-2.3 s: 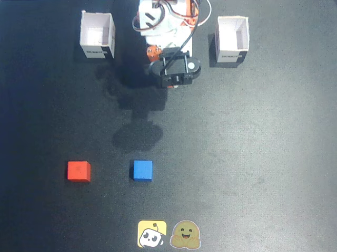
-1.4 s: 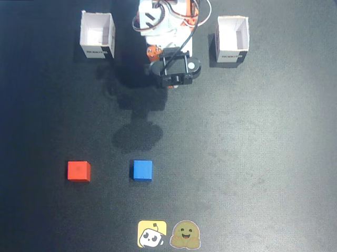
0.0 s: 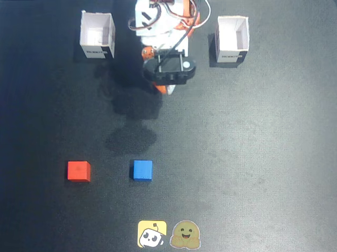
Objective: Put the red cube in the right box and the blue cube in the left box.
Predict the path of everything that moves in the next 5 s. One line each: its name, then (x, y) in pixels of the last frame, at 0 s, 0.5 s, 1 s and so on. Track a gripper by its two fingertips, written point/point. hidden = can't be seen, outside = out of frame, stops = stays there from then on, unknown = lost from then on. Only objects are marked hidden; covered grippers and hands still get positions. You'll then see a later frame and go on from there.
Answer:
red cube: (79, 171) (79, 171) (79, 171) (79, 171) (79, 171) (79, 171) (79, 170) (79, 162) (80, 155) (79, 136) (72, 99)
gripper: (167, 93)/(167, 93) (148, 115)/(148, 115) (120, 140)/(119, 140) (90, 157)/(77, 155) (86, 166)/(64, 163) (88, 173)/(64, 170) (91, 176)/(67, 172) (92, 177)/(71, 174) (94, 172)/(79, 169) (94, 144)/(77, 141) (80, 109)/(64, 103)

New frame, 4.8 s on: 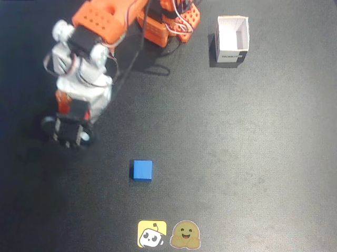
red cube: (78, 113) (64, 79) (71, 55) (74, 38) (82, 29) (89, 24) (96, 32) hidden hidden (97, 33) (97, 33)
gripper: (89, 123)/(73, 119) (70, 85)/(56, 77) (77, 60)/(65, 49) (81, 46)/(73, 33) (86, 38)/(81, 24) (93, 29)/(90, 15) (94, 29)/(90, 12) (91, 32)/(90, 28) (100, 61)/(100, 61) (122, 86)/(122, 86) (153, 98)/(153, 98)

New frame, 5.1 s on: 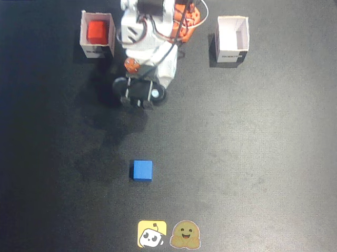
blue cube: (143, 171) (143, 171) (143, 171) (143, 171) (143, 171) (144, 166) (146, 159) (147, 153) hidden hidden hidden
gripper: (154, 99)/(154, 99) (152, 118)/(152, 118) (150, 146)/(142, 145) (150, 164)/(132, 162) (155, 171)/(130, 169) (156, 173)/(135, 172) (156, 175)/(142, 174) (157, 157)/(142, 155) (162, 125)/(147, 122) (199, 93)/(184, 94) (227, 65)/(212, 70)

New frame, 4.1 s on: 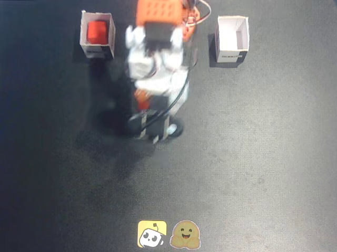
blue cube: hidden hidden hidden (234, 38) (239, 30) (241, 25) (238, 32) (231, 41) (227, 41) stops
gripper: (168, 117)/(153, 115) (205, 89)/(190, 91) (228, 61)/(214, 66) (238, 38)/(226, 45) (247, 26)/(236, 36) (245, 24)/(234, 33) (245, 23)/(232, 34) (244, 25)/(238, 30) (249, 37)/(247, 39) (246, 67)/(245, 68) (206, 89)/(206, 89)

